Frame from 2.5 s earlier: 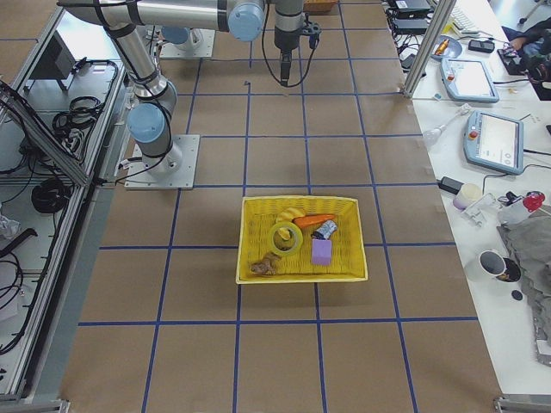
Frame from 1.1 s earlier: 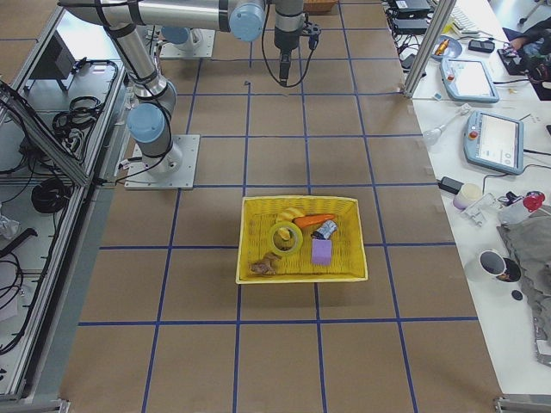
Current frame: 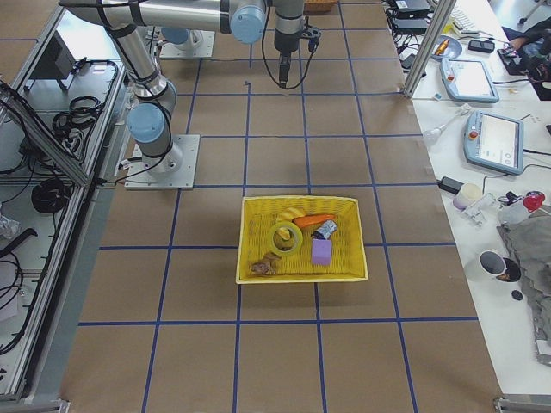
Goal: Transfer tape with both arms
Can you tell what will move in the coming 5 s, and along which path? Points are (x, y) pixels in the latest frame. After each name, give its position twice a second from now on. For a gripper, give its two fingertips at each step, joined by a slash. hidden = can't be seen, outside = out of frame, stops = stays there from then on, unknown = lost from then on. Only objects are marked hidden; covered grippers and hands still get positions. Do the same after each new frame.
yellow tape roll: (285, 238) (285, 238) (285, 238) (285, 238) (286, 239) (286, 240) (289, 222) (296, 179) (295, 143) (293, 110) (291, 85)
robot's right gripper: (285, 71)/(283, 87) (291, 79)/(288, 96) (295, 131)/(292, 153) (285, 189)/(288, 215) (283, 210)/(286, 236) (283, 217)/(285, 237) (284, 221)/(284, 227) (291, 169)/(292, 175) (301, 113)/(301, 117) (300, 80)/(299, 84) (294, 77)/(293, 80)

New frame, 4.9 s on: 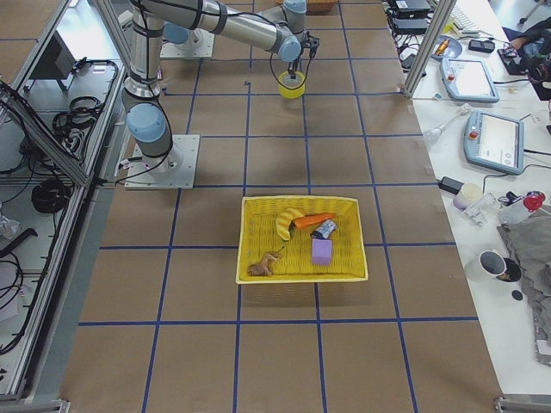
yellow tape roll: (291, 84) (290, 86) (288, 87) (288, 88) (288, 88) (288, 88) (288, 88) (288, 88) (290, 80) (295, 64) hidden
robot's left gripper: outside outside outside outside/(294, 3) (284, 33)/(285, 44) (283, 60)/(285, 71) (287, 73)/(289, 83) (290, 78)/(292, 86) (288, 72)/(289, 75) (292, 57)/(293, 60) (305, 13)/(305, 16)
robot's right gripper: (295, 76)/(294, 79) (290, 78)/(289, 83) (297, 64)/(293, 78) (306, 66)/(302, 82) (297, 73)/(297, 91) (284, 67)/(285, 84) (282, 69)/(283, 86) stops

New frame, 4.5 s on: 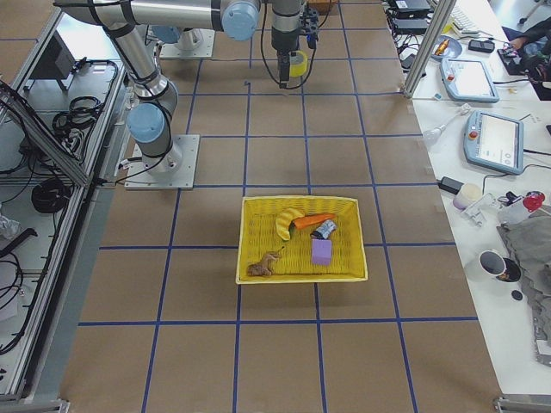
robot's left gripper: (291, 60)/(292, 63) (303, 16)/(304, 18) outside outside outside outside outside outside outside outside outside

